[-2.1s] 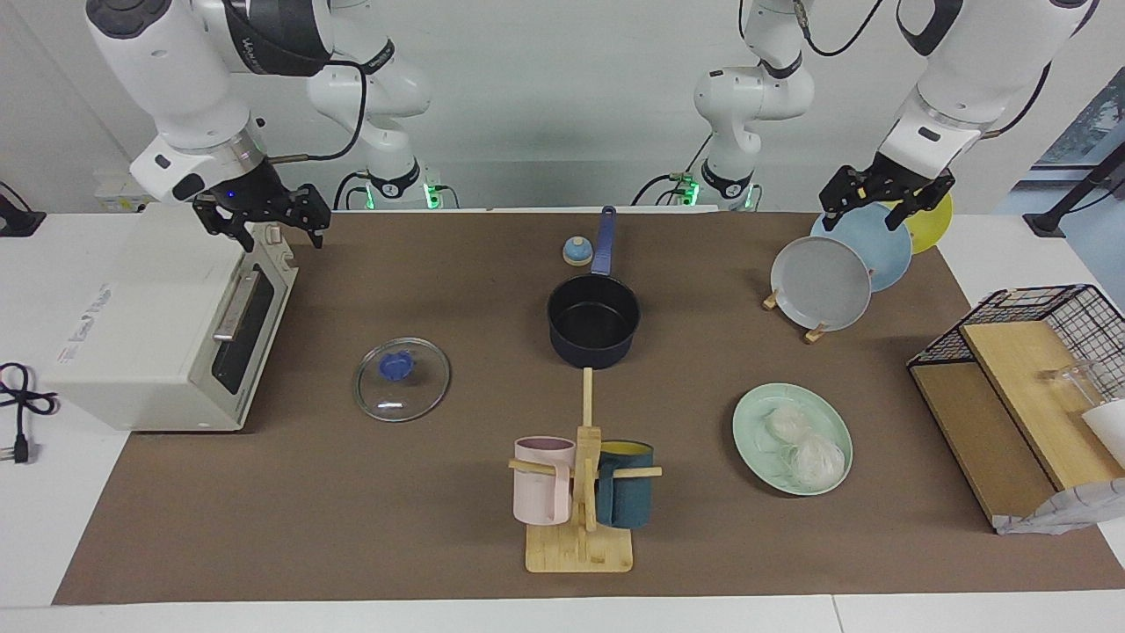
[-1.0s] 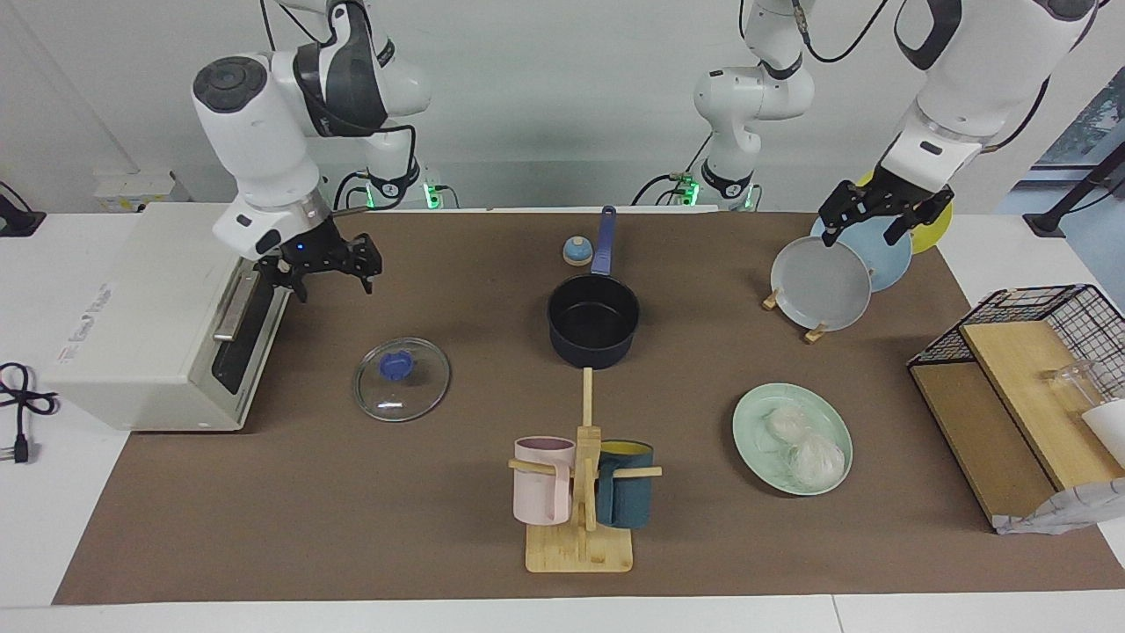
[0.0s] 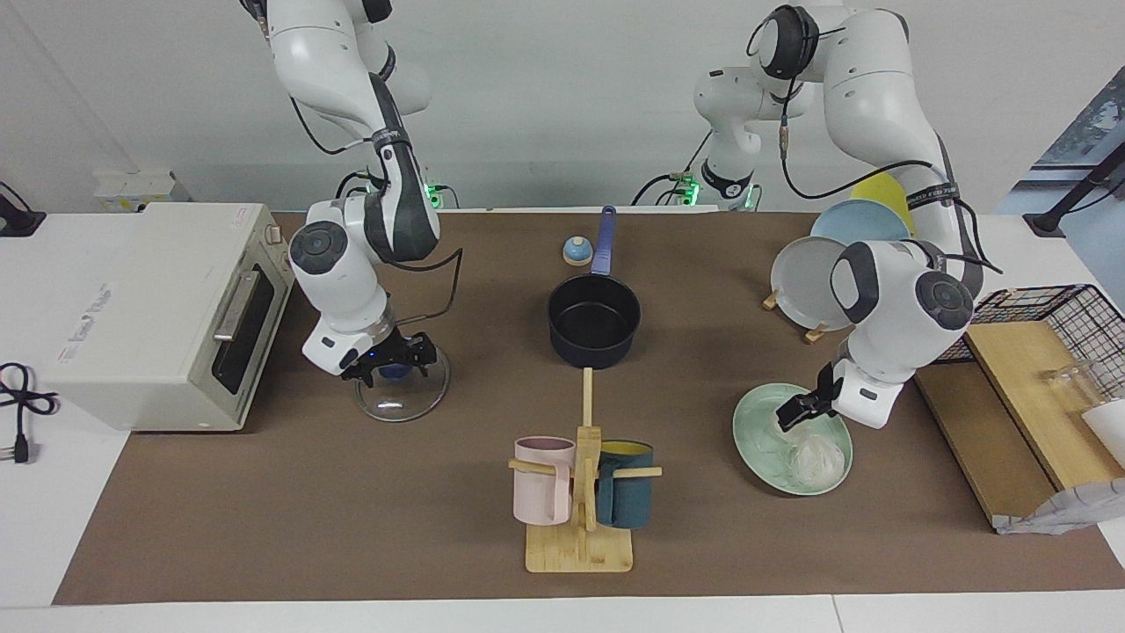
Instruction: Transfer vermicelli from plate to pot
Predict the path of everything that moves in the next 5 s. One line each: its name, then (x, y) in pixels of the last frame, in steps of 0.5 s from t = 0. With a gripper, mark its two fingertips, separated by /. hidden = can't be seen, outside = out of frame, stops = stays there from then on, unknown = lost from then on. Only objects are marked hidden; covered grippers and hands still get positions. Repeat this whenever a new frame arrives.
white vermicelli bundle: (803, 445) (804, 445) (807, 445) (814, 412) (747, 294) (619, 263) (598, 303) (594, 320) stops
glass lid with blue knob: (401, 378) (401, 378) (401, 377) (404, 371) (404, 371) (404, 371) (404, 370) (404, 366) (429, 345) (517, 318) (566, 308)
robot's left gripper: (787, 429)/(829, 414) (790, 451)/(830, 434) (803, 452)/(818, 445) (817, 420)/(828, 415) (749, 273)/(760, 269) (607, 258)/(618, 255) (593, 299)/(604, 296) (587, 321)/(597, 318) (617, 307)/(656, 298) (790, 248)/(843, 243) (809, 241)/(864, 237)
robot's right gripper: (373, 384)/(423, 374) (380, 381)/(428, 370) (383, 382)/(422, 372) (392, 381)/(415, 374) (388, 381)/(420, 372) (378, 375)/(425, 362) (388, 371)/(420, 362) (393, 363)/(423, 354) (418, 344)/(451, 334) (506, 318)/(538, 313) (563, 303)/(594, 300)

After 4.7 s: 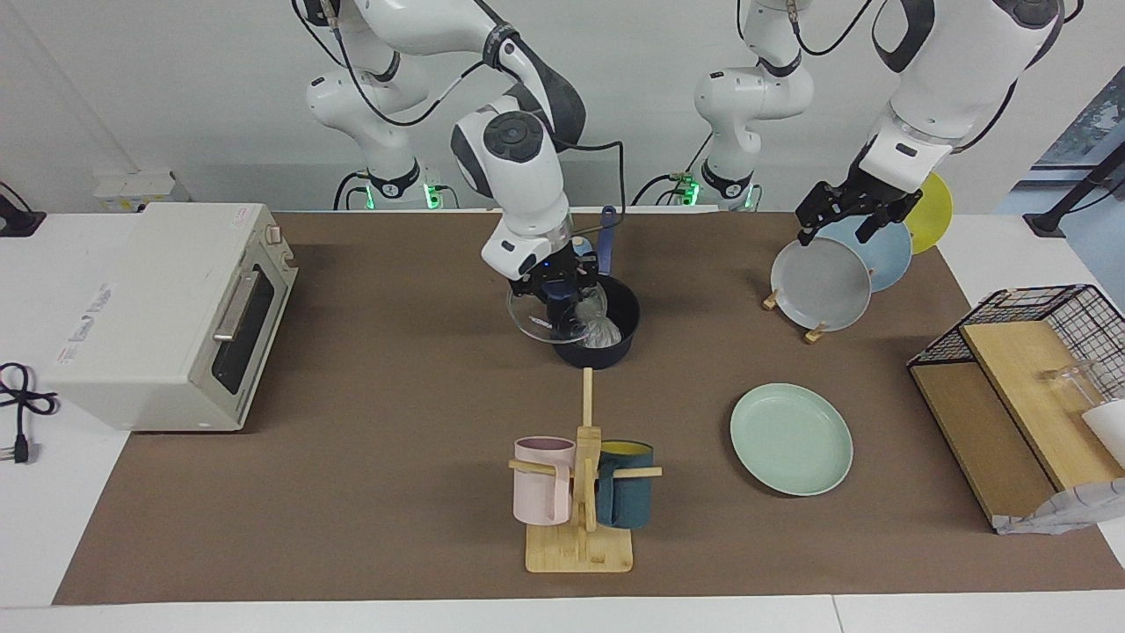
glass lid with blue knob: (557, 306) (573, 309) (585, 309) stops
robot's right gripper: (546, 304)/(578, 300) (562, 306)/(593, 303) (577, 304)/(607, 302) (579, 311)/(608, 309) (581, 310)/(609, 309) (585, 310)/(616, 310) (576, 309)/(623, 308) (472, 311)/(527, 310) (314, 248)/(375, 250) (264, 249)/(326, 249) (258, 247)/(320, 244)

